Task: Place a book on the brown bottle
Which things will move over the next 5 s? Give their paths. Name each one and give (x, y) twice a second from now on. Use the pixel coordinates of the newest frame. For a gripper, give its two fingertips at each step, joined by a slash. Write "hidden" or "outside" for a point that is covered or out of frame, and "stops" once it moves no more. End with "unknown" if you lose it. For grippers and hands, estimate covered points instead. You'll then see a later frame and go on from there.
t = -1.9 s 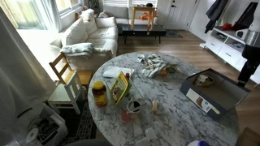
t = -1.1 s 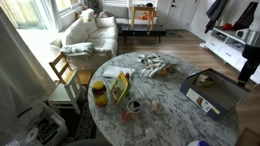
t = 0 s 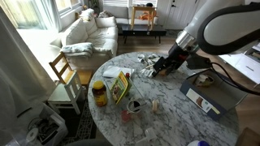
yellow and green book: (120, 88) (120, 88) (120, 88) (120, 88) (120, 88) (120, 88) (120, 88) (120, 86) (119, 79) (114, 65) (106, 66)
gripper: (166, 74)/(154, 76) (165, 73)/(153, 74) (156, 79)/(145, 79) (145, 84)/(134, 84) (137, 84)/(127, 85) (131, 84)/(124, 85) (129, 87)/(127, 87) (129, 85)/(128, 85) (126, 78)/(125, 79) (125, 62)/(124, 61) (115, 55)/(114, 54)

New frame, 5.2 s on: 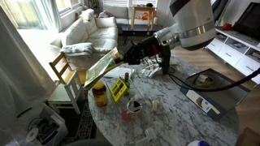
yellow and green book: (102, 68) (102, 69) (103, 74) (105, 77) (107, 79) (108, 80) (107, 80) (106, 81) (104, 83) (102, 83) (101, 83)
gripper: (116, 64)/(116, 63) (117, 66)/(116, 65) (118, 70)/(117, 69) (118, 76)/(117, 76) (122, 81)/(121, 80) (123, 84)/(122, 83) (120, 84)/(119, 83) (118, 87)/(117, 85) (117, 90)/(116, 89) (114, 89)/(114, 88) (114, 89)/(113, 88)

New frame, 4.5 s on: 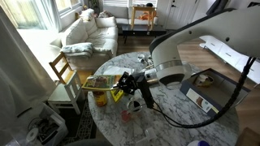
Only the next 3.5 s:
gripper: (114, 89)/(114, 88) (114, 89)/(113, 88) (113, 91)/(112, 90) (114, 93)/(111, 89) (118, 97)/(111, 85) (123, 94)/(114, 83) (137, 89)/(125, 81) (148, 74)/(135, 69)

